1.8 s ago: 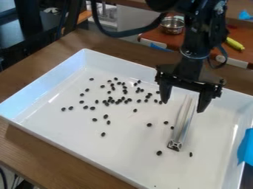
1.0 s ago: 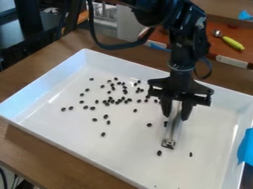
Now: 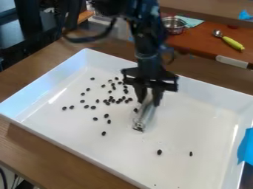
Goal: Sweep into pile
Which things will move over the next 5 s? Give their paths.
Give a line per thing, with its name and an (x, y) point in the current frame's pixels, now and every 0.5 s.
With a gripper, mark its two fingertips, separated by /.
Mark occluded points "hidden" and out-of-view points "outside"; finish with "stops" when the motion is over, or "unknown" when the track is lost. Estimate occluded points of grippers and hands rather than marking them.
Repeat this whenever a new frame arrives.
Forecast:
aluminium bar: (147, 109) (113, 104) (80, 98) (66, 89) (91, 78) (135, 116) (155, 132) (161, 138) (134, 127) (103, 114) (75, 104)
black beans: (115, 99) (100, 96) (84, 94) (70, 93) (69, 94) (69, 94) (69, 94) (69, 93) (68, 93) (67, 93) (65, 92)
black robot gripper: (141, 103)/(156, 106) (108, 98)/(122, 101) (74, 92)/(87, 95) (59, 83)/(73, 85) (83, 75)/(98, 74) (128, 109)/(144, 109) (147, 126)/(165, 127) (152, 133)/(170, 136) (128, 120)/(144, 124) (100, 105)/(114, 112) (71, 95)/(85, 101)

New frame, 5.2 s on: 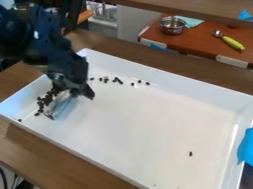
aluminium bar: (64, 100) (52, 101) (89, 92) (118, 94) (135, 95) (140, 97) (132, 94) (115, 94) (97, 95) (80, 95) (88, 80)
black beans: (65, 92) (61, 94) (61, 95) (61, 95) (61, 95) (61, 95) (61, 95) (58, 95) (56, 95) (53, 95) (53, 95)
black robot gripper: (60, 92)/(74, 97) (48, 93)/(61, 98) (85, 85)/(99, 89) (114, 88)/(128, 92) (131, 89)/(145, 93) (136, 90)/(150, 94) (127, 89)/(141, 92) (109, 90)/(123, 92) (90, 91)/(105, 92) (72, 93)/(87, 92) (79, 78)/(93, 75)

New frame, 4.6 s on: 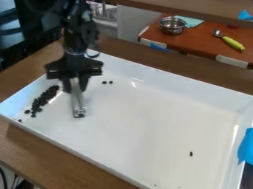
aluminium bar: (77, 95) (91, 76) (105, 69) (116, 79) (108, 80) (93, 81) (84, 87) (74, 94) (63, 104) (50, 120) (57, 129)
black beans: (53, 95) (53, 95) (53, 95) (53, 95) (53, 95) (51, 96) (45, 101) (37, 108) (31, 117) (19, 135) (17, 140)
white tray: (136, 119) (136, 119) (136, 119) (136, 119) (136, 119) (135, 120) (133, 123) (130, 128) (129, 133) (126, 143) (126, 146)
black robot gripper: (68, 93)/(83, 92) (82, 74)/(96, 71) (97, 67)/(110, 63) (110, 77)/(122, 73) (102, 79)/(114, 75) (86, 80)/(98, 76) (77, 86)/(89, 81) (65, 93)/(79, 89) (53, 101)/(69, 99) (40, 117)/(56, 114) (47, 125)/(65, 123)

